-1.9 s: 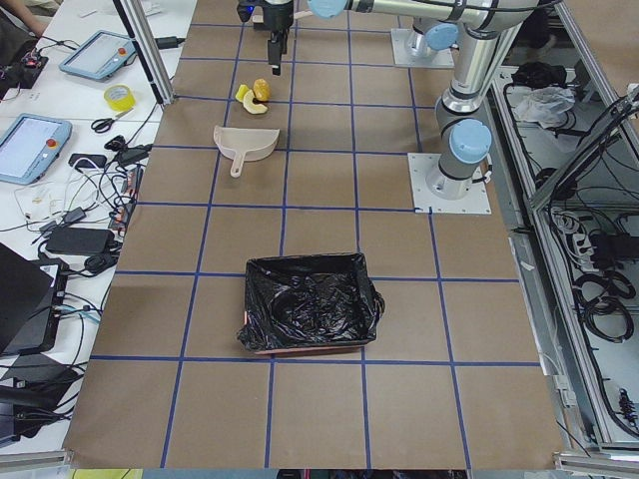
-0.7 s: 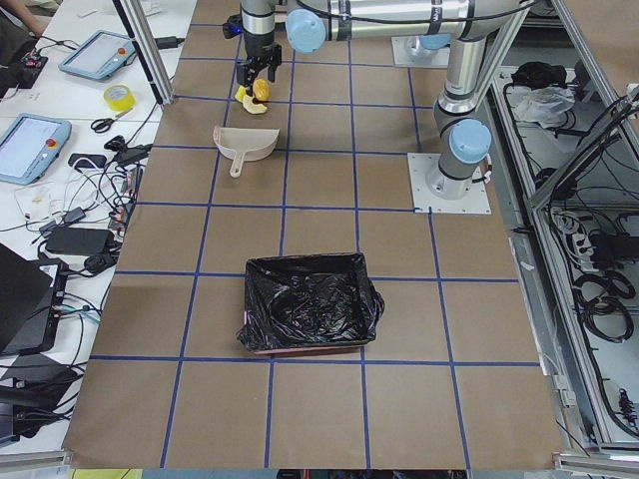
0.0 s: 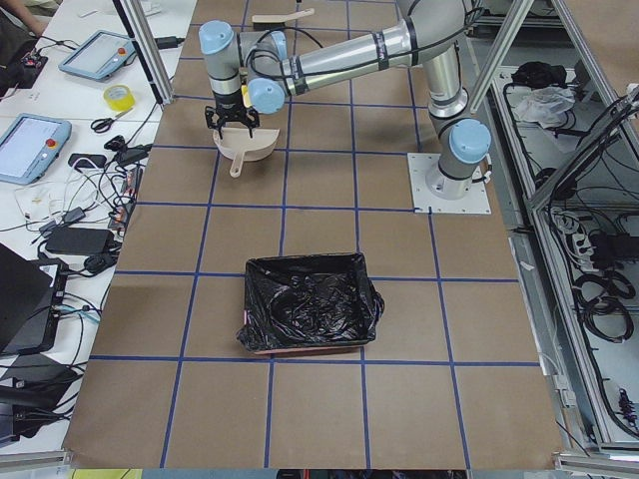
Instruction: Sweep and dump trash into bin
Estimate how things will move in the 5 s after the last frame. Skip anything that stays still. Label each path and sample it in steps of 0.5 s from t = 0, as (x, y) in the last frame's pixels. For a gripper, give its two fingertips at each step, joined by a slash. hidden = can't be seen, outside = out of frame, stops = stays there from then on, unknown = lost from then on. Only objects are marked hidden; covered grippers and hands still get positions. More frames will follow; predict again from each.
robot's left gripper: (225, 135)/(252, 134) (220, 155)/(246, 156) (223, 167)/(249, 166) (226, 170)/(250, 169) (231, 170)/(246, 170) stops
robot's right gripper: (297, 4)/outside (300, 16)/(298, 6) (304, 21)/(302, 11) (306, 23)/(304, 13) (308, 24)/(307, 19) stops

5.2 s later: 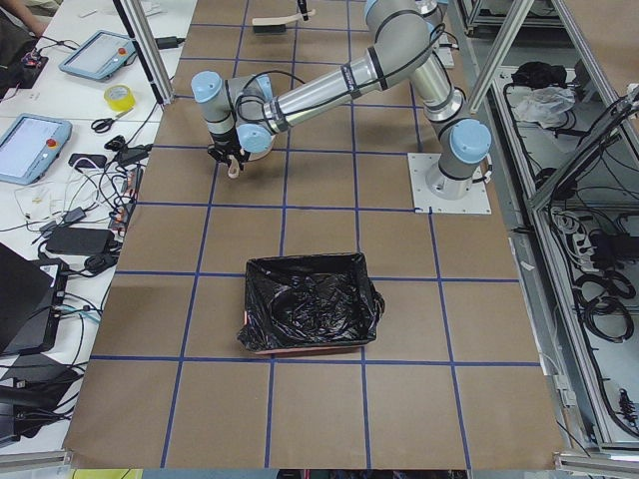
hand brush with black bristles: (277, 23) (271, 38) (266, 54) (262, 68) (265, 78) (268, 87) hidden hidden hidden hidden hidden
robot's right gripper: (305, 23)/(305, 20) (300, 29)/(300, 26) (295, 50)/(295, 45) (292, 71)/(293, 66) (296, 83)/(297, 78) (300, 91)/(301, 87) (299, 100)/(300, 96) (299, 108)/(300, 104) (299, 117)/(301, 114) (297, 120)/(299, 116) (292, 113)/(293, 109)

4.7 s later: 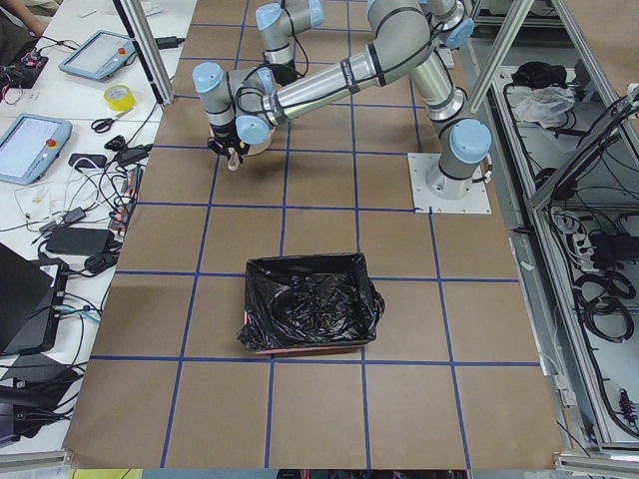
beige dustpan: (242, 139) (241, 138) (239, 135) (238, 132) (244, 136) (260, 166) (275, 182) (291, 208) (306, 245) (321, 282) (321, 306)
hand brush with black bristles: hidden (254, 82) (252, 61) (252, 31) (263, 18) (266, 17) (270, 19) (272, 21) stops
pale curved bread piece: hidden hidden hidden hidden (245, 128) (259, 159) (274, 175) (287, 203) (298, 242) (310, 281) (310, 306)
orange-yellow potato: hidden hidden hidden hidden hidden (281, 171) (293, 179) (308, 208) (321, 248) (335, 288) (334, 317)
robot's left gripper: (232, 163)/(241, 162) (232, 162)/(241, 161) (230, 160)/(240, 160) (229, 159)/(239, 158) (232, 168)/(242, 168) (240, 195)/(251, 196) (254, 217)/(266, 218) (270, 244)/(283, 247) (280, 283)/(292, 288) (274, 318)/(285, 326) (264, 337)/(275, 347)
robot's right gripper: (295, 118)/(297, 115) (287, 103)/(289, 99) (278, 61)/(279, 57) (285, 28)/(286, 25) (292, 20)/(292, 16) (293, 17)/(294, 14) (298, 20)/(298, 17) (301, 21)/(302, 18) (302, 22)/(302, 18) (300, 20)/(301, 12) (294, 3)/outside

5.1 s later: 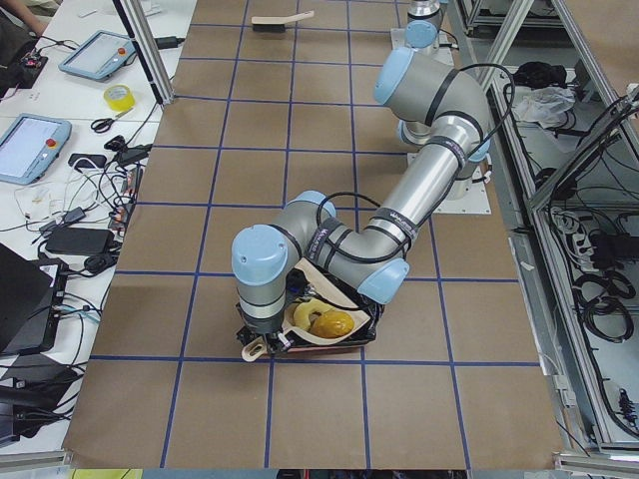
beige dustpan: (321, 312) (315, 316) (310, 320) (307, 321) (312, 317) (317, 312) (318, 312) (319, 311) (306, 273) (278, 195) (254, 138)
yellow and green sponge: hidden hidden hidden (298, 298) (308, 286) (318, 275) stops
pale curved bread piece: (310, 312) (306, 315) (302, 317) (303, 317) (316, 304) (330, 292) (334, 291) stops
orange-yellow potato: (332, 324) (329, 328) (325, 332) (325, 332) (338, 315) (350, 298) (348, 302) (346, 307) (345, 310) stops
robot's left gripper: (262, 341)/(272, 351) (253, 342)/(263, 353) (246, 337)/(254, 349) (247, 331)/(255, 342) (257, 318)/(264, 328) (265, 304)/(273, 314) (260, 299)/(268, 309) (264, 298)/(273, 308) (253, 263)/(262, 272) (228, 198)/(239, 205) (219, 158)/(230, 163)

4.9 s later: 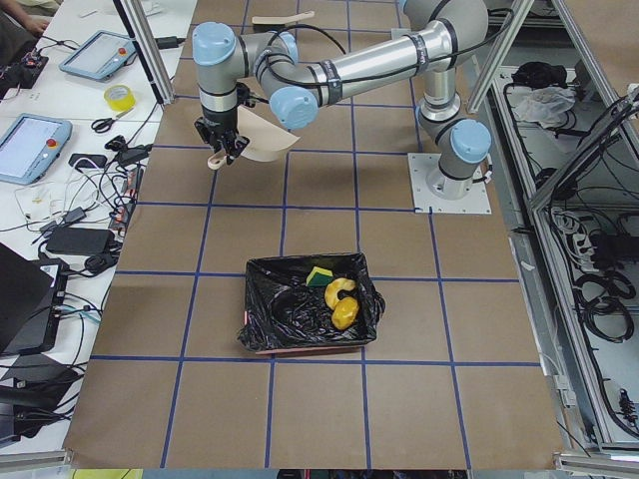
beige dustpan: (257, 138) (248, 140) (239, 141) (233, 143) (237, 144) (242, 146) stops
robot's left gripper: (220, 164)/(230, 170) (221, 158)/(232, 160) (220, 163)/(230, 163) (224, 169)/(234, 168) (230, 172)/(239, 171) (232, 171)/(242, 170) (234, 171)/(243, 171) (227, 168)/(246, 167) (222, 127)/(244, 124) (246, 84)/(268, 77) (278, 75)/(293, 62)

